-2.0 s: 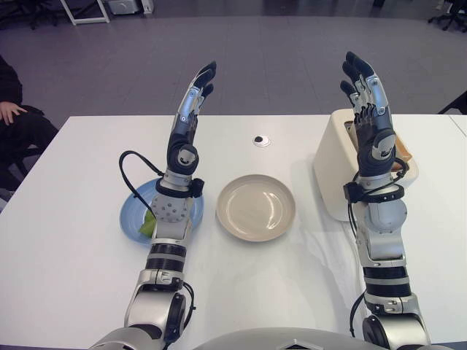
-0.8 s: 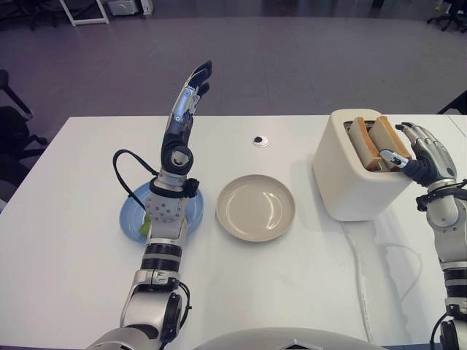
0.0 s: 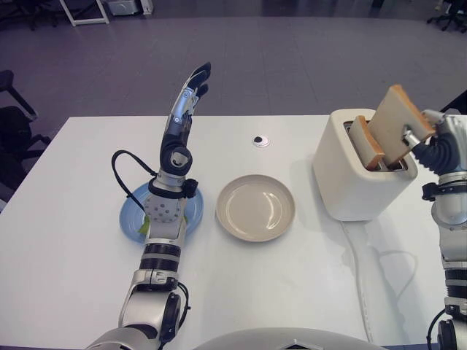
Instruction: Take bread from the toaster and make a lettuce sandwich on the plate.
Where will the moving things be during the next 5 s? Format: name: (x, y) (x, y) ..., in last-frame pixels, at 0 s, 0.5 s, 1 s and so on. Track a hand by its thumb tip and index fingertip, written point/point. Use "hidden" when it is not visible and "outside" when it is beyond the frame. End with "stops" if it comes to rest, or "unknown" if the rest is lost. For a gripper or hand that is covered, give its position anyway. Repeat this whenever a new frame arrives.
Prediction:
slice of bread: (398, 126) (353, 87) (269, 186) (251, 207) stops
green lettuce leaf: (164, 216) (164, 216) (164, 216) (168, 213) (175, 206) (183, 199) (217, 183) (265, 192) (277, 199) (276, 200) (278, 205)
blue plate: (161, 211) (161, 211) (161, 211) (164, 208) (165, 212) (167, 216) (167, 218) (166, 216) (166, 216) (166, 218) (169, 219)
left robot hand: (188, 90)/(209, 63) (180, 154)/(189, 71) (174, 182)/(172, 130) (172, 207)/(163, 174) (176, 207)/(176, 177) (182, 202)/(193, 170) (213, 189)/(229, 152) (254, 203)/(264, 161) (260, 212)/(271, 172) (257, 204)/(271, 172) (258, 205)/(271, 170)
right robot hand: (406, 131)/(423, 114) (376, 103)/(395, 78) (280, 184)/(286, 167) (261, 196)/(256, 174) (263, 191)/(256, 165) (267, 185)/(259, 157) (274, 175)/(264, 144) (279, 170)/(266, 138) (277, 175)/(265, 144) (274, 185)/(265, 156) (272, 187)/(264, 159)

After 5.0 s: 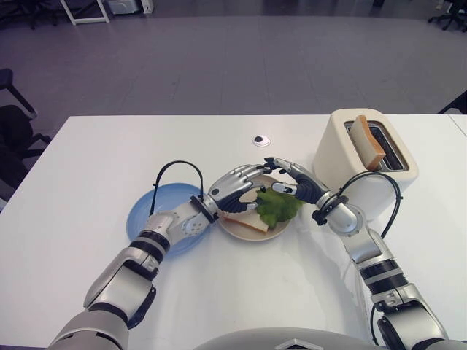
green lettuce leaf: (278, 205) (279, 205) (281, 206) (279, 205) (276, 204) (265, 201) stops
left robot hand: (258, 205)/(271, 170) (252, 205)/(260, 172) (262, 213)/(266, 168) (259, 201)/(271, 167) (256, 200)/(267, 167) (243, 198)/(256, 166) (237, 195)/(249, 165) (233, 193)/(244, 163) (234, 195)/(243, 153) (235, 196)/(242, 143) (235, 197)/(241, 143)
right robot hand: (272, 187)/(264, 159) (272, 186)/(263, 157) (272, 186)/(263, 157) (272, 186)/(263, 157) (272, 186)/(263, 157) (272, 186)/(263, 157) (272, 186)/(263, 157) (278, 184)/(272, 154) (313, 172)/(318, 140) (347, 161)/(364, 127) (366, 146)/(379, 120)

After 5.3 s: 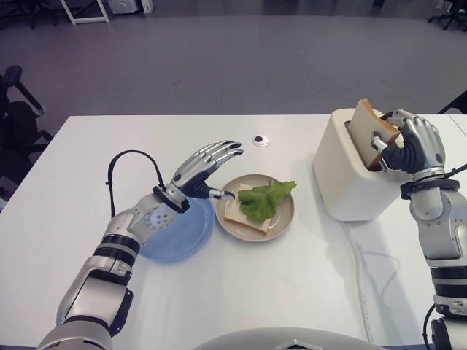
slice of bread: (251, 208) (251, 208) (251, 208) (252, 205) (253, 201) (251, 199) (251, 199) (251, 196) (249, 188) (248, 179) (247, 174)
slice of bread: (371, 136) (345, 104) (289, 164) (256, 197) (258, 192) (259, 193) (259, 194) (259, 191) (257, 182) (255, 174) (253, 168)
green lettuce leaf: (263, 201) (263, 201) hidden hidden hidden (267, 192) (267, 192) (266, 189) (263, 180) (261, 171) (259, 166)
beige plate: (255, 207) (255, 207) (255, 207) (255, 205) (255, 200) (254, 199) (254, 199) (253, 196) (251, 187) (249, 178) (248, 173)
left robot hand: (234, 197)/(241, 144) (222, 182)/(232, 119) (213, 218)/(250, 167) (218, 238)/(260, 197) (235, 238)/(260, 200) (233, 222)/(254, 191) (231, 222)/(246, 207) (229, 239)/(240, 230) (213, 185)/(229, 169) (197, 132)/(219, 108) (188, 99)/(212, 71)
right robot hand: (374, 137)/(382, 117) (363, 102)/(377, 83) (302, 156)/(310, 141) (265, 190)/(271, 175) (290, 170)/(291, 145) (305, 153)/(298, 129) (272, 212)/(267, 206) (284, 236)/(274, 228) (315, 179)/(302, 164) (347, 122)/(329, 101) (366, 88)/(345, 63)

